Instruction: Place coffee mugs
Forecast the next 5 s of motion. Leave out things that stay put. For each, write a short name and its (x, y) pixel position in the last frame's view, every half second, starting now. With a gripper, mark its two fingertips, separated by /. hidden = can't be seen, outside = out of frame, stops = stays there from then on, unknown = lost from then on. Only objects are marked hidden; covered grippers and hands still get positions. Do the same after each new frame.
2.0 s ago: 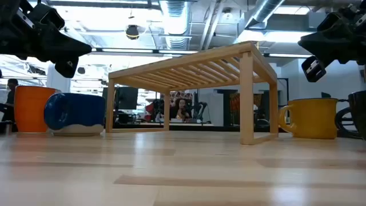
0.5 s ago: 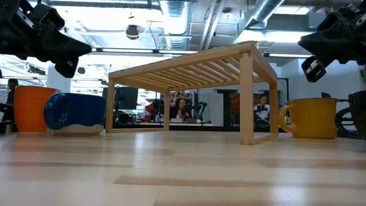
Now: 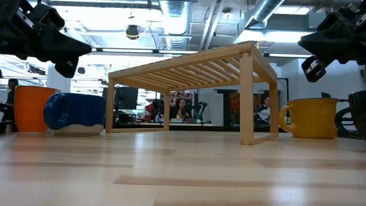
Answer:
robot's right gripper: (301, 42)/(299, 45) (301, 42)/(299, 45) (301, 42)/(299, 45) (301, 42)/(299, 45) (301, 42)/(299, 45) (299, 44)/(296, 46) outside (273, 30)/(278, 37) (313, 85)/(333, 85) (324, 105)/(345, 103) (328, 106)/(331, 106)

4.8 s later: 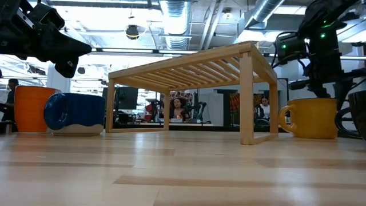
yellow mug: (310, 118) (318, 105) (278, 65) (238, 25) (239, 35) (237, 42) (233, 44) (230, 45) (231, 47) stops
wooden slatted rack: (193, 92) (188, 92) (188, 92) (188, 92) (188, 92) (186, 92) stops
robot's right gripper: (330, 110)/(340, 109) (338, 90)/(340, 89) (312, 56)/(314, 56) (252, 27)/(253, 28) (252, 37)/(253, 37) (247, 45)/(248, 46) (239, 45)/(241, 45) (241, 45)/(243, 46) (241, 45)/(244, 47) (240, 42)/(249, 47) (263, 21)/(272, 28)

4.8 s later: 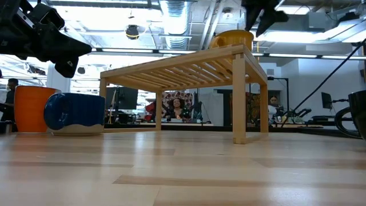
black mug: (361, 116) (361, 116) (361, 116) (361, 116) (361, 116) (360, 116) (339, 40) (254, 5) (227, 21) (223, 24) (221, 27)
robot's right gripper: (247, 31)/(256, 37) (281, 6)/(289, 16) (357, 45)/outside outside outside outside (355, 17)/(356, 19) outside (225, 4)/(226, 6) (222, 11)/(224, 14) (221, 12)/(224, 18)

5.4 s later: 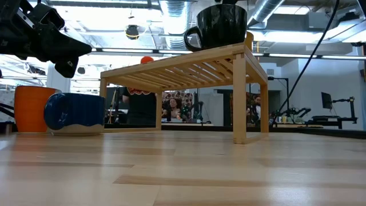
green and teal glazed mug: hidden hidden hidden hidden hidden hidden (363, 119) (363, 115) (365, 108) hidden hidden
robot's right gripper: (222, 3)/(228, 15) outside outside outside outside outside outside outside (356, 81)/(356, 81) outside outside

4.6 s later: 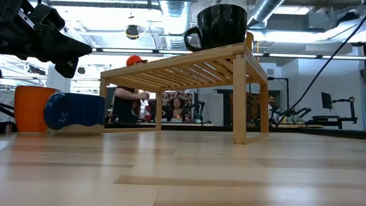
green and teal glazed mug: hidden hidden hidden (286, 104) (197, 100) (109, 95) (73, 94) (73, 94) (72, 93) (71, 93) (75, 95)
robot's left gripper: (91, 49)/(91, 49) (91, 49)/(91, 49) (91, 49)/(91, 49) (91, 49)/(91, 49) (91, 49)/(91, 49) (95, 48)/(95, 48) (94, 38)/(92, 30) (74, 45)/(50, 30) (57, 100)/(21, 90) (39, 133)/outside (43, 142)/(12, 141)
robot's right gripper: outside outside outside (303, 104)/(306, 110) (145, 64)/(150, 72) (244, 51)/(246, 57) outside outside (336, 56)/(339, 62) (335, 58)/(337, 64) (332, 63)/(335, 69)

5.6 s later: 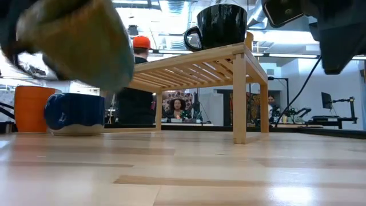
green and teal glazed mug: (78, 41) (120, 41) (162, 40) (188, 41) (191, 44) (194, 38) (193, 20) (178, 30) (191, 43) (194, 44) (196, 45)
robot's left gripper: (26, 37)/(22, 34) outside (174, 24)/(174, 22) (184, 28)/(185, 26) (189, 31)/(189, 30) (192, 25)/(193, 24) (193, 1)/outside (189, 13)/(188, 12) (193, 28)/(193, 27) (203, 31)/(203, 30) (204, 34)/(204, 29)
robot's right gripper: (326, 65)/(328, 71) (316, 65)/(318, 70) (315, 57)/(317, 63) (297, 55)/(299, 61) (287, 56)/(289, 62) (280, 57)/(283, 63) (268, 55)/(272, 60) (248, 54)/(251, 59) stops

